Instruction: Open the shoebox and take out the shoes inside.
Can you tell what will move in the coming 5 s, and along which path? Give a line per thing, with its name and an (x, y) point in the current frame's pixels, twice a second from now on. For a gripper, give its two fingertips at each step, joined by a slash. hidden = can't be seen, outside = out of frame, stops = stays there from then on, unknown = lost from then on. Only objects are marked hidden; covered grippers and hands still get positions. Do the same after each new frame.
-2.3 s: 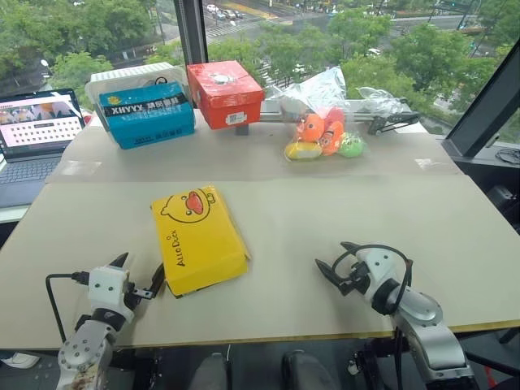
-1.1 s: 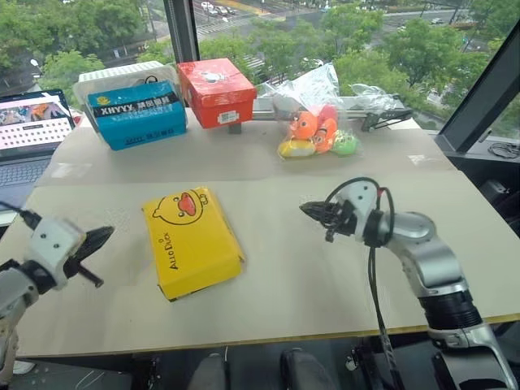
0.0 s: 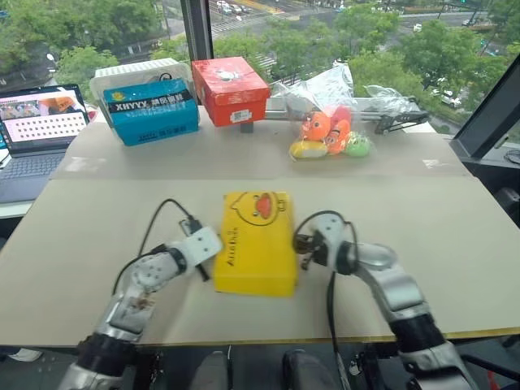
yellow duck shoebox: (256, 244) (297, 247) (307, 248) (296, 239) (261, 230) (249, 240) (248, 246) (248, 246) (258, 255) (275, 271) (258, 256)
green shoe with white sole: hidden hidden hidden hidden (272, 241) (272, 241) (272, 241) (273, 241) (286, 245) (307, 252) (316, 206)
green shoe with white sole: hidden hidden hidden hidden (297, 241) (297, 241) (297, 241) (297, 241) (311, 243) (334, 246) (308, 236)
left gripper: (227, 234)/(228, 237) (225, 218)/(230, 229) (216, 196)/(221, 227) (217, 182)/(220, 232) (189, 176)/(200, 229) (186, 187)/(199, 240) (192, 193)/(205, 244) (198, 202)/(212, 251) (201, 198)/(215, 247) (205, 182)/(217, 231) (212, 182)/(221, 232)
right gripper: (288, 241)/(290, 239) (346, 241)/(347, 239) (356, 245)/(358, 243) (324, 229)/(325, 226) (219, 195)/(221, 193) (235, 197)/(246, 184) (257, 215)/(274, 199) (255, 228)/(274, 214) (264, 235)/(278, 217) (284, 242)/(288, 218) (301, 192)/(308, 178)

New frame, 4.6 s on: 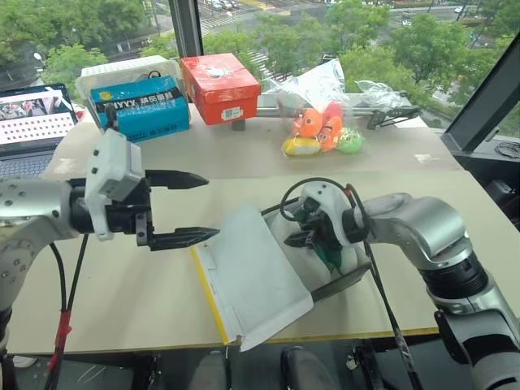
yellow duck shoebox: (275, 271) (254, 253) (242, 242) (241, 243) (240, 243) (240, 244) (240, 244) (240, 244) (240, 244) (242, 240) (243, 236)
green shoe with white sole: (308, 251) (318, 194) (350, 162) (352, 178) (354, 194) hidden hidden hidden hidden hidden (357, 201)
green shoe with white sole: (334, 246) (301, 233) (282, 225) (280, 225) (279, 226) (279, 226) (279, 226) (279, 226) (279, 226) (279, 221) (280, 217)
left gripper: (210, 182)/(220, 231) (213, 183)/(221, 232) (216, 184)/(222, 233) (216, 189)/(224, 237) (217, 195)/(227, 241) (219, 194)/(229, 240) (221, 193)/(232, 240) (223, 194)/(233, 241) (223, 194)/(233, 241) (219, 194)/(231, 241) (216, 194)/(228, 241)
right gripper: (284, 242)/(290, 219) (306, 179)/(312, 168) (337, 147)/(344, 142) (310, 160)/(323, 152) (284, 173)/(303, 162) (267, 208)/(290, 191) (272, 228)/(298, 208) (281, 238)/(301, 218) (284, 239)/(303, 219) (277, 231)/(292, 215) (270, 223)/(280, 211)

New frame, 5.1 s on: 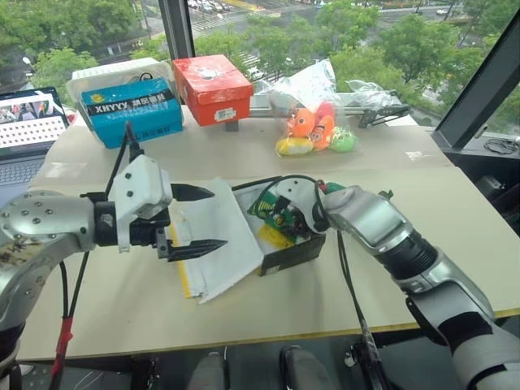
yellow duck shoebox: (244, 236) (235, 252) (226, 261) (223, 265) (223, 265) (223, 265) (224, 265) (225, 265) (227, 264) (230, 262) (232, 261)
green shoe with white sole: (357, 201) (357, 201) (357, 201) (356, 201) (351, 201) (353, 197) (355, 193) (357, 189) (359, 190) stops
green shoe with white sole: (280, 216) (270, 219) (262, 220) (283, 211) (333, 203) (330, 207) (331, 205) (333, 204) (335, 204) stops
left gripper: (215, 194)/(227, 241) (217, 192)/(228, 239) (220, 190)/(230, 237) (224, 190)/(233, 237) (230, 191)/(238, 238) (230, 191)/(238, 238) (230, 190)/(238, 238) (230, 190)/(238, 237) (180, 212)/(201, 243) (123, 237)/(156, 249) (103, 257)/(142, 258)
right gripper: (269, 221)/(278, 210) (265, 221)/(273, 215) (261, 224)/(267, 219) (283, 215)/(288, 211) (331, 210)/(336, 206) (327, 213)/(334, 207) (327, 209)/(339, 201) (328, 206)/(343, 196) (338, 217)/(361, 208) (350, 234)/(379, 230) (349, 250)/(381, 247)

